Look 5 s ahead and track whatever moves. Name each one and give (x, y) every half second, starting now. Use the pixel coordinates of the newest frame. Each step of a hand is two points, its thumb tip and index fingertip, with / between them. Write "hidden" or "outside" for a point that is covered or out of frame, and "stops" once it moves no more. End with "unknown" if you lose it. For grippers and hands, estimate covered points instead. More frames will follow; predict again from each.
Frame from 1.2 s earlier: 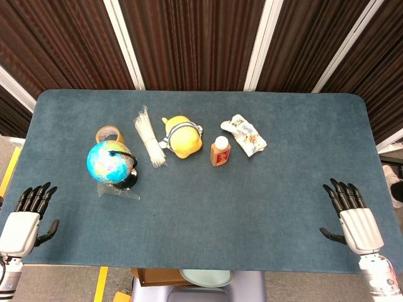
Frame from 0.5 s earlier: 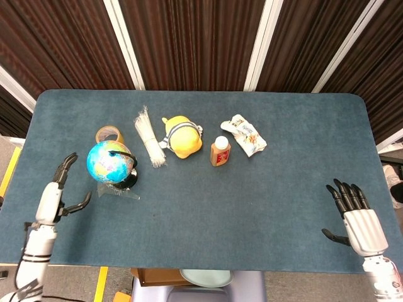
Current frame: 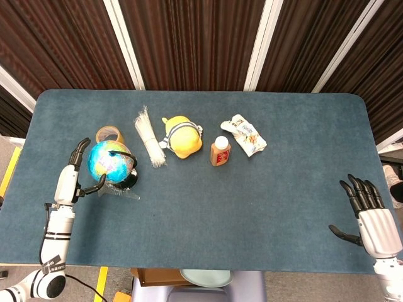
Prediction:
left robot hand: (105, 174)/(90, 140) (106, 171)/(89, 137) (100, 169)/(82, 137) (92, 166)/(75, 135) (86, 158)/(74, 130) (86, 148)/(75, 123) (82, 144)/(60, 116) (87, 161)/(66, 129) (100, 177)/(82, 141) (102, 174)/(83, 139) (96, 169)/(76, 136)

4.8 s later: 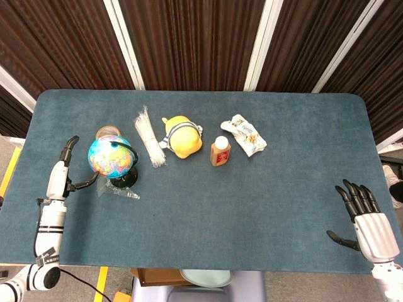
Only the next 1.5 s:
left robot hand: (98, 171)/(78, 137) (93, 164)/(73, 134) (90, 154)/(74, 128) (93, 147)/(76, 121)

